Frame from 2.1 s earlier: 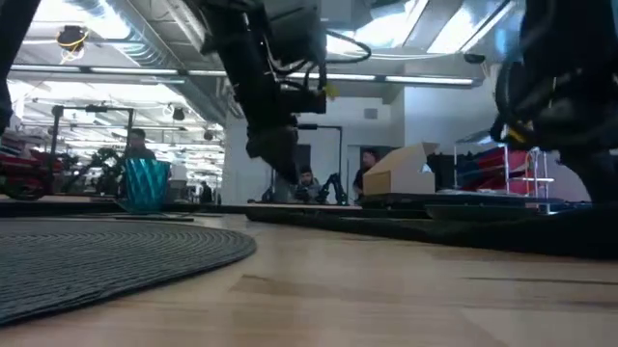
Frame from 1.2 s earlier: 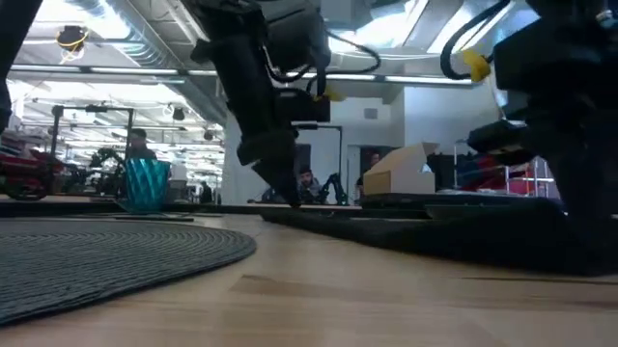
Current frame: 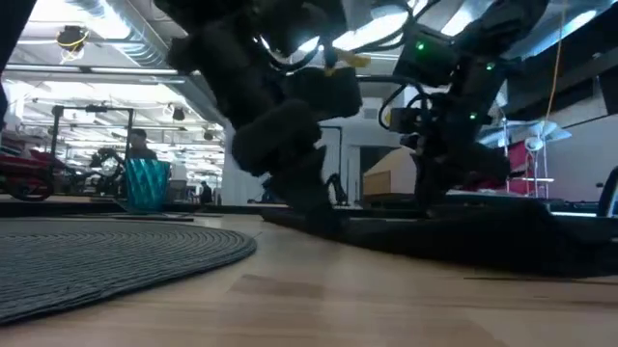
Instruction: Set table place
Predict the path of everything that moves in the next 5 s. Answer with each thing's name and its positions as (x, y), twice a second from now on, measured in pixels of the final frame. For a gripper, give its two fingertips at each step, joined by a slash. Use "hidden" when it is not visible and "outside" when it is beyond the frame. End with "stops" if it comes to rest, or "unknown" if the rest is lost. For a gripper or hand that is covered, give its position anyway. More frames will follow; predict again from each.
black cloth napkin: (471, 240) (449, 242) (410, 245) stops
left gripper: (330, 236)/(340, 233) (297, 242)/(305, 238) (266, 207)/(271, 203) (266, 207)/(271, 203) (265, 206)/(271, 203) (261, 206)/(267, 203) (259, 206)/(266, 203) (259, 206)/(266, 203) (258, 206)/(265, 203) (254, 207)/(261, 204) (252, 208)/(258, 206)
right gripper: (417, 210)/(436, 214) (378, 193)/(445, 202) (365, 212)/(398, 216) (359, 213)/(387, 216) (353, 214)/(378, 217) (351, 214)/(375, 217) (351, 214)/(373, 217) (351, 215)/(371, 217) (339, 212)/(350, 215) (341, 213)/(351, 216) (343, 214)/(352, 216)

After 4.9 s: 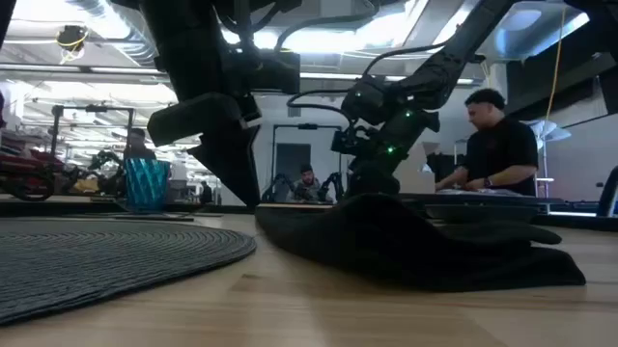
black cloth napkin: (411, 246) (411, 246) (411, 246) (411, 246) (411, 246) (411, 246) (402, 243) (395, 243) (388, 243) stops
left gripper: (252, 208)/(259, 205) (251, 209)/(257, 206) (250, 211)/(255, 208) (248, 211)/(255, 208) (247, 211)/(254, 208) (247, 211)/(254, 208) (246, 211)/(253, 208) (247, 209)/(253, 206) (247, 207)/(254, 204) (234, 193)/(242, 188) (182, 40)/(197, 31)
right gripper: (344, 214)/(352, 216) (342, 214)/(351, 216) (343, 214)/(351, 216) (340, 214)/(348, 216) (337, 213)/(345, 215) (317, 211)/(324, 213) (317, 209)/(324, 211) (329, 202)/(335, 203) (341, 194)/(348, 195) (387, 151)/(393, 155) (413, 129)/(421, 136)

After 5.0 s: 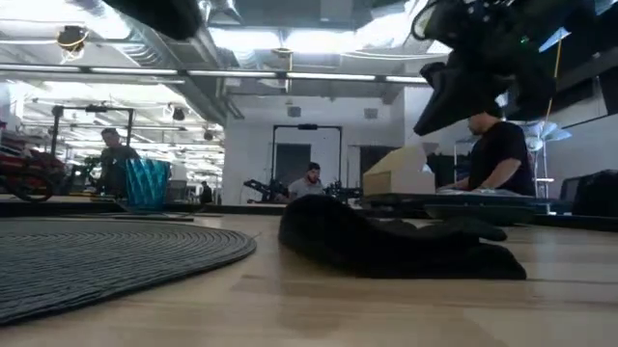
black cloth napkin: (388, 243) (388, 243) (388, 243) (388, 243) (388, 243) (388, 242) (379, 205) (359, 121) (346, 125) (335, 160) (326, 179)
left gripper: (182, 40)/(197, 31) (226, 93)/(249, 78) (271, 146)/(301, 125) (287, 195)/(317, 169) (295, 243)/(325, 212) (333, 262)/(355, 236) (328, 169)/(339, 154) (365, 53)/(373, 46) (350, 39)/(357, 34) (327, 87)/(335, 82) (318, 120)/(325, 116)
right gripper: (413, 129)/(421, 136) (415, 126)/(423, 133) (418, 123)/(425, 130) (420, 124)/(427, 131) (422, 126)/(429, 133) (421, 126)/(429, 133) (424, 130)/(431, 136) (436, 89)/(443, 94) (461, 68)/(467, 75) stops

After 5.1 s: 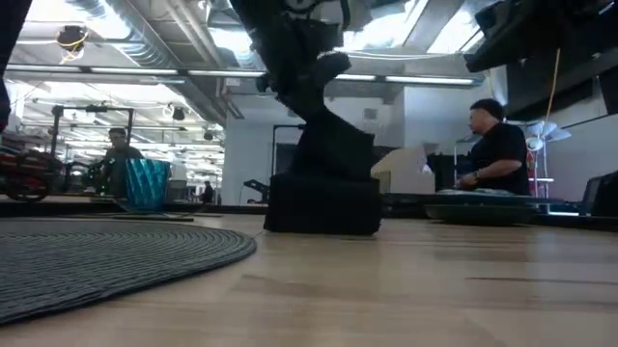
black cloth napkin: (324, 182) (321, 195) (320, 203) (320, 207) (320, 217) stops
left gripper: (317, 126)/(323, 122) (314, 154)/(320, 151) (313, 168)/(319, 166) (313, 174)/(319, 172) (311, 178)/(318, 177) (292, 178)/(300, 177) (283, 156)/(290, 155) (293, 92)/(300, 89) (276, 79)/(289, 72) (241, 90)/(248, 86) (236, 101)/(242, 97)
right gripper: (464, 66)/(471, 72) (464, 66)/(471, 72) (465, 66)/(472, 72) (465, 66)/(472, 72) (465, 66)/(472, 72) (458, 82)/(465, 89) (425, 105)/(432, 113) (401, 107)/(408, 115) (390, 105)/(398, 113) (341, 121)/(349, 129) (319, 146)/(328, 153)

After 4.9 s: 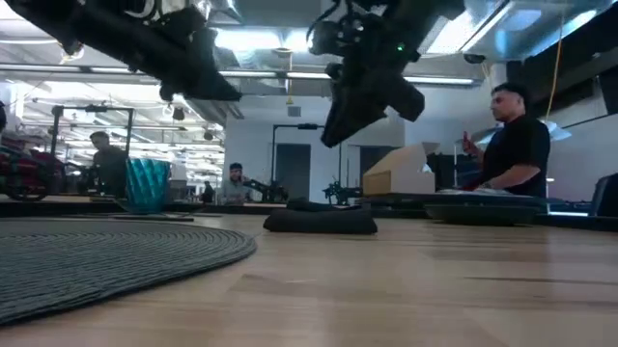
black cloth napkin: (320, 219) (320, 219) (320, 219) (320, 219) (320, 219) (321, 219) (322, 217) (323, 214) (325, 212) (328, 210) (331, 207)
left gripper: (237, 100)/(242, 95) (234, 106)/(240, 101) (231, 112)/(237, 107) (231, 113)/(237, 108) (231, 113)/(237, 108) (230, 115)/(235, 110) (229, 116)/(235, 111) stops
right gripper: (321, 141)/(329, 147) (312, 167)/(321, 173) (304, 193)/(313, 199) (303, 202)/(313, 207) (304, 206)/(315, 210) (310, 210)/(319, 213) (314, 209)/(322, 211) (319, 199)/(326, 201) (324, 195)/(331, 196) (325, 190)/(332, 192) (326, 177)/(333, 179)

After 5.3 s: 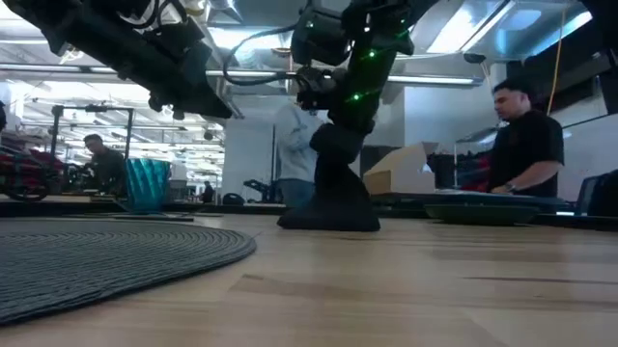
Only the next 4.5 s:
black cloth napkin: (332, 205) (332, 211) (330, 214) (329, 216) stops
left gripper: (227, 119)/(233, 115) (227, 119)/(233, 115) (226, 120)/(232, 116) (226, 120)/(232, 116) (226, 121)/(231, 118) (225, 121)/(231, 118) (225, 123)/(230, 119) (224, 125)/(230, 120) (227, 127)/(233, 122) (253, 139)/(258, 134)
right gripper: (327, 171)/(334, 173) (329, 177)/(338, 179) (323, 192)/(331, 194) (317, 206)/(325, 208) (303, 212)/(311, 214) (297, 211)/(305, 213) (305, 189)/(312, 192) (318, 169)/(324, 173) (338, 202)/(347, 205) (343, 179)/(351, 183)

